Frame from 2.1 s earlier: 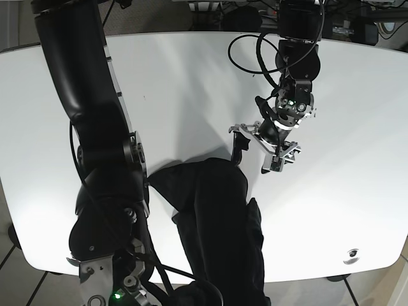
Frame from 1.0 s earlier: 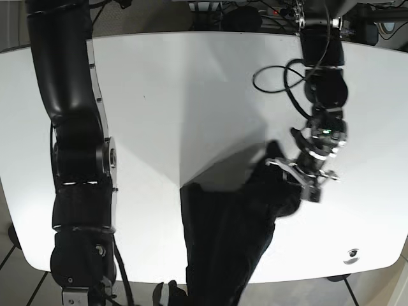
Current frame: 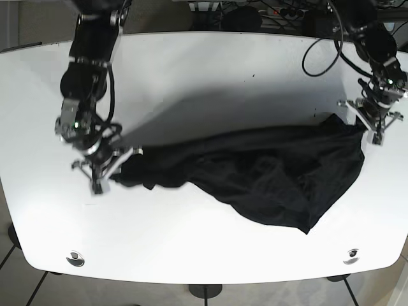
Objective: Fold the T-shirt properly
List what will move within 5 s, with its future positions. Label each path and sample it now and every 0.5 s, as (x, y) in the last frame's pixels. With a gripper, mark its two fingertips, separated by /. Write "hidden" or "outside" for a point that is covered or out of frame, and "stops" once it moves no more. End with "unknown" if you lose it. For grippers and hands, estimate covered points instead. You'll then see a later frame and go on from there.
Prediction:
black T-shirt: (271, 167) (271, 150) (273, 139) (272, 137) (265, 135) (266, 136) (267, 136) (268, 137) (258, 129) (226, 141) (208, 190)
robot's left gripper: (362, 141)/(361, 140) (361, 107)/(360, 107) (360, 108)/(359, 108) (352, 108)/(351, 108) (352, 108)/(351, 108) (351, 108)/(350, 108) (351, 108)/(350, 108) (355, 118)/(355, 117) (367, 101)/(366, 100) (361, 115)/(360, 114) (384, 246)/(383, 246)
robot's right gripper: (122, 190)/(121, 190) (144, 131)/(120, 137) (239, 117)/(212, 148) (158, 136)/(128, 146) (151, 135)/(133, 139) (234, 116)/(211, 150) (249, 123)/(230, 143) (200, 164)/(199, 165) (122, 170)/(120, 170) (116, 179)/(115, 179) (111, 298)/(109, 298)

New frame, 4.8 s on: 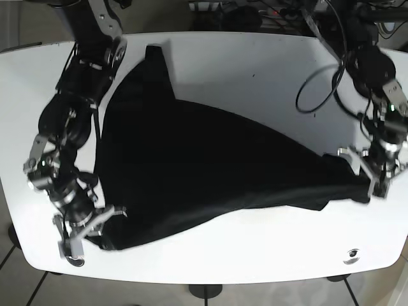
black T-shirt: (188, 166) (238, 226) (261, 245) (244, 203) (228, 161) (221, 145) stops
robot's left gripper: (370, 194)/(369, 194) outside (360, 180)/(359, 180) (338, 96)/(338, 96) (347, 117)/(332, 111) (335, 114)/(321, 107) (341, 146)/(317, 138) (380, 154)/(363, 157) (372, 167)/(361, 177) (350, 175)/(339, 185) (352, 179)/(351, 179)
robot's right gripper: (112, 246)/(110, 246) outside (92, 205)/(90, 205) (93, 103)/(91, 103) (104, 133)/(75, 131) (118, 151)/(95, 146) (112, 147)/(111, 146) stops

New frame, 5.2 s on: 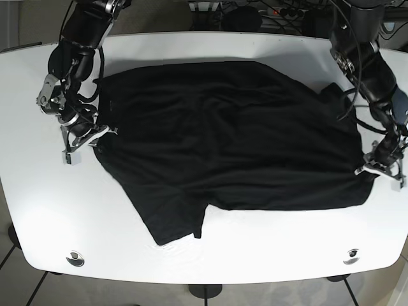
black T-shirt: (224, 142) (221, 227) (291, 290) (230, 257) (231, 274) (223, 218) (215, 161) (224, 179) (227, 193) (212, 173) (202, 154)
robot's left gripper: (370, 183)/(370, 184) (370, 254)/(369, 254) outside (405, 292)/(404, 292) outside (382, 218)/(382, 218) (357, 160)/(356, 160) (342, 192)/(341, 192) outside (368, 218)/(368, 218) (350, 134)/(350, 134)
robot's right gripper: (105, 152)/(104, 152) (92, 242)/(91, 242) outside outside outside (86, 225)/(85, 225) (95, 144)/(94, 144) (101, 177)/(100, 177) outside (82, 204)/(81, 204) (84, 109)/(83, 109)

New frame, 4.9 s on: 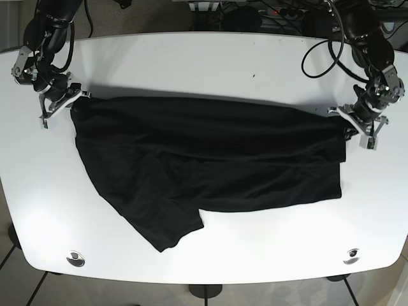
black T-shirt: (201, 157) (205, 139) (210, 127) (210, 126) (210, 126) (210, 126) (210, 143) (218, 202) (220, 239) (224, 251) (226, 243)
robot's left gripper: (346, 144)/(346, 144) (366, 108)/(365, 108) (387, 104)/(369, 102) (396, 141)/(379, 141) (380, 148)/(364, 151) (356, 151)/(340, 156) (355, 185)/(354, 185) outside (394, 271)/(393, 271) outside outside
robot's right gripper: (84, 113)/(83, 112) (82, 96)/(81, 96) (88, 83)/(63, 86) (94, 147)/(69, 147) (105, 151)/(104, 151) (107, 153)/(106, 153) (98, 172)/(97, 172) outside (70, 258)/(68, 258) outside (61, 292)/(59, 293)

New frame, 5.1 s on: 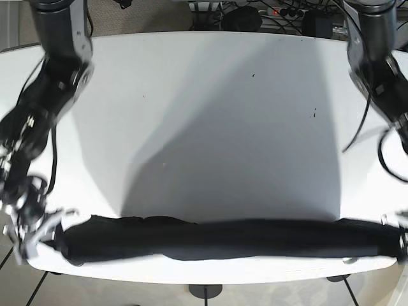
black T-shirt: (226, 239) (226, 201) (225, 163) (224, 140) (224, 140) (224, 140) (223, 140) (221, 224) (220, 263) (222, 224) (228, 274)
robot's left gripper: (405, 260)/(405, 260) (369, 123)/(368, 123) (372, 94)/(355, 92) (384, 158)/(366, 159) (375, 183)/(359, 185) (359, 176)/(340, 182) (334, 184)/(334, 184) (350, 264)/(349, 263) outside (373, 275)/(372, 275) outside
robot's right gripper: (65, 255)/(63, 255) (83, 112)/(82, 112) (96, 94)/(70, 94) (94, 165)/(71, 159) (104, 167)/(99, 166) (101, 167)/(99, 166) (100, 169)/(98, 169) (89, 246)/(87, 246) outside (76, 270)/(73, 270) outside

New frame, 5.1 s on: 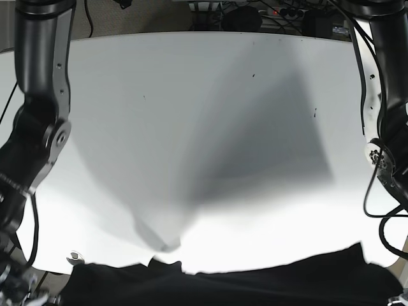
black T-shirt: (229, 289) (207, 173) (210, 153) (212, 133) (214, 125) (219, 123) (222, 120) stops
robot's left gripper: outside (365, 179)/(365, 179) (362, 111)/(361, 111) (386, 90)/(367, 87) (353, 93)/(343, 90) (354, 82)/(348, 80) (356, 85)/(350, 83) (356, 85)/(350, 83) (356, 88)/(350, 86) (356, 88)/(350, 86) (362, 113)/(355, 111)
robot's right gripper: outside (75, 157)/(73, 156) (79, 105)/(77, 105) (80, 78)/(58, 79) (110, 88)/(100, 90) (99, 71)/(92, 72) (147, 131)/(125, 138) (157, 136)/(154, 137) (155, 161)/(153, 162) (118, 176)/(96, 175) (136, 175)/(126, 175)

